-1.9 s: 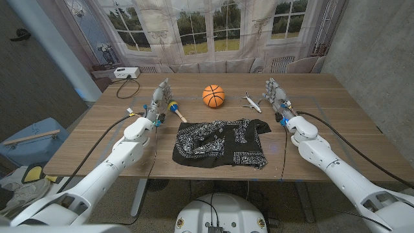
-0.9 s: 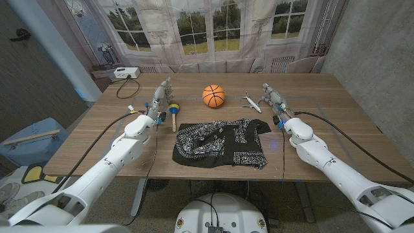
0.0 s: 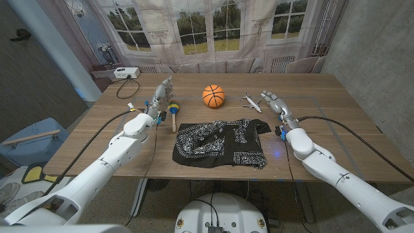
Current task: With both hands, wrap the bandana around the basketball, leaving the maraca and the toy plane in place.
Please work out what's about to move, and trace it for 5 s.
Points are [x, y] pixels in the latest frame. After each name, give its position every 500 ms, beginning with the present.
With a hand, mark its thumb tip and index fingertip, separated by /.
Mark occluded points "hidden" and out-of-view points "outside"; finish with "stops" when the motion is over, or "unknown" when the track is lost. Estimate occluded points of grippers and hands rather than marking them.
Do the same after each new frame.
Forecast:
black paisley bandana: [220, 144] [220, 144] [220, 144] [220, 144] [220, 144] [220, 144] [220, 144] [219, 144] [219, 144] [223, 141] [239, 131]
left robot hand: [171, 87]/[171, 76] [173, 87]/[174, 76] [176, 87]/[177, 76] [178, 86]/[180, 75] [180, 86]/[183, 75] [181, 86]/[184, 75] [181, 85]/[184, 74] [181, 85]/[184, 74] [181, 86]/[183, 75] [182, 86]/[184, 76] [184, 88]/[188, 77]
right robot hand: [263, 98]/[261, 94] [259, 100]/[262, 95] [259, 108]/[259, 100] [258, 115]/[261, 108] [256, 120]/[260, 114] [253, 125]/[258, 119] [250, 128]/[257, 121] [252, 132]/[256, 122] [252, 129]/[255, 123] [256, 117]/[259, 113] [271, 101]/[273, 97]

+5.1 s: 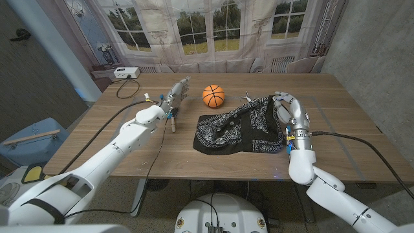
black paisley bandana: [242, 129] [267, 114] [282, 106] [283, 95] [285, 84] [281, 76] [271, 70] [262, 69] [260, 68] [259, 66] [263, 64]
small orange basketball: [213, 96] [213, 96] [213, 96] [214, 96] [214, 96] [216, 96] [223, 98] [228, 100] [230, 102] stops
left robot hand: [185, 88]/[189, 77] [189, 90]/[195, 78] [191, 91]/[201, 79] [196, 90]/[207, 79] [201, 90]/[213, 79] [207, 89]/[221, 80] [217, 90]/[231, 83] [228, 93]/[242, 89] [235, 94]/[246, 91] stops
right robot hand: [274, 98]/[276, 93] [296, 76]/[298, 71] [313, 53]/[315, 47] [317, 33]/[321, 29] [322, 12]/[326, 11] [320, 0]/[326, 0] [310, 0]/[317, 0] [301, 0]/[308, 0] stops

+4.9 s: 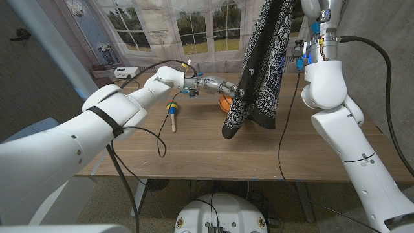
black paisley bandana: [261, 65] [268, 62] [272, 67] [284, 71] [296, 75] [309, 82] [298, 85] [279, 83] [259, 81] [241, 80] [230, 87]
left robot hand: [237, 96]/[248, 93] [238, 97]/[248, 93] [241, 98]/[248, 93] [237, 91]/[244, 85] [234, 84]/[241, 78] [247, 62]/[256, 53] [259, 40]/[268, 28] [245, 27]/[251, 16] [225, 17]/[229, 7] [207, 10]/[207, 2] [195, 22]/[193, 11]
right robot hand: [298, 0]/[305, 0] [302, 0]/[309, 0] [310, 0]/[316, 0] [341, 0]/[347, 0] [373, 0]/[377, 0] [379, 4]/[382, 1] [371, 9]/[371, 4] [350, 13]/[350, 8] [326, 16]/[326, 11] [303, 20]/[303, 16] [281, 28]/[283, 25]

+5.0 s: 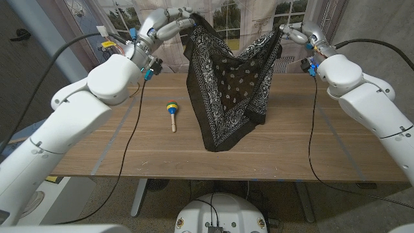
black paisley bandana: [230, 87] [225, 91] [222, 95] [220, 98] [219, 98] [223, 111] [224, 115] stops
left robot hand: [195, 22]/[193, 11] [188, 32]/[185, 24] [183, 42]/[179, 35] [182, 48]/[175, 41] [177, 52]/[171, 45] [183, 47]/[166, 35] [192, 41]/[173, 30] [197, 37]/[182, 27] [195, 39]/[186, 23] [193, 40]/[190, 19] [193, 41]/[191, 18]
right robot hand: [281, 28]/[283, 25] [273, 35]/[276, 33] [266, 42]/[269, 40] [263, 51]/[266, 48] [261, 54]/[264, 51] [258, 54]/[265, 50] [256, 54]/[264, 47] [251, 60]/[258, 49] [240, 74]/[246, 60] [229, 89]/[234, 71] [223, 100]/[227, 81]

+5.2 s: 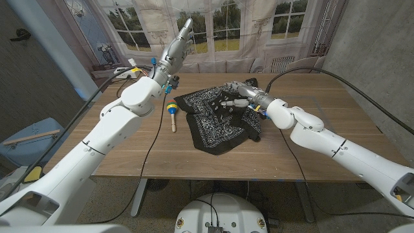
black paisley bandana: [224, 115] [224, 115] [223, 114] [223, 112] [224, 112] [228, 112] [239, 107] [243, 99] [230, 104] [220, 112] [210, 120]
left robot hand: [193, 41]/[191, 19] [193, 42]/[191, 20] [195, 41]/[192, 21] [196, 36]/[193, 21] [196, 36]/[194, 21] [199, 35]/[197, 19] [201, 33]/[199, 17] [201, 31]/[199, 15] [199, 30]/[197, 14] [197, 31]/[195, 16] [195, 33]/[193, 17]
right robot hand: [221, 104]/[226, 84] [223, 109]/[224, 90] [226, 114]/[226, 93] [228, 114]/[228, 94] [230, 111]/[232, 93] [231, 103]/[234, 84] [241, 94]/[245, 76] [242, 88]/[247, 67] [227, 92]/[229, 71] [216, 100]/[218, 81] [207, 108]/[210, 93]

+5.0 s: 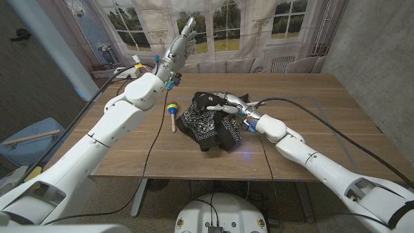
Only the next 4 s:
black paisley bandana: [210, 120] [209, 122] [210, 122] [208, 118] [210, 113] [198, 120] [191, 129] stops
right robot hand: [207, 108]/[210, 93] [204, 107]/[213, 100] [202, 109]/[214, 100] [202, 106]/[213, 98] [204, 101]/[216, 92] [204, 92]/[213, 88] [203, 92]/[208, 84] [205, 88]/[209, 78] [208, 80]/[211, 70]

